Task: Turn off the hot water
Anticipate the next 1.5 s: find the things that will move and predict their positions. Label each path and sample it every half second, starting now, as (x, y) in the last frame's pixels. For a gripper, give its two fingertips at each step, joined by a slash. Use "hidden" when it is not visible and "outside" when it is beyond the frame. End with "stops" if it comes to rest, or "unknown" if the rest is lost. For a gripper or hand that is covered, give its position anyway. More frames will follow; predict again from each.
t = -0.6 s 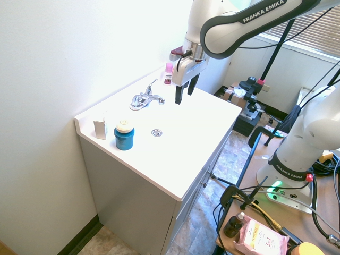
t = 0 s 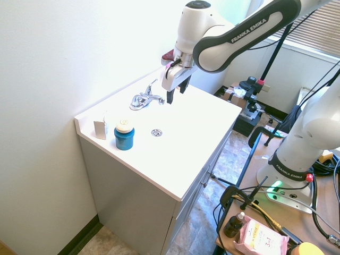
robot gripper with black fingers: (169, 103)/(182, 93) (159, 100)/(171, 89) (148, 97)/(161, 86) (139, 102)/(151, 90)

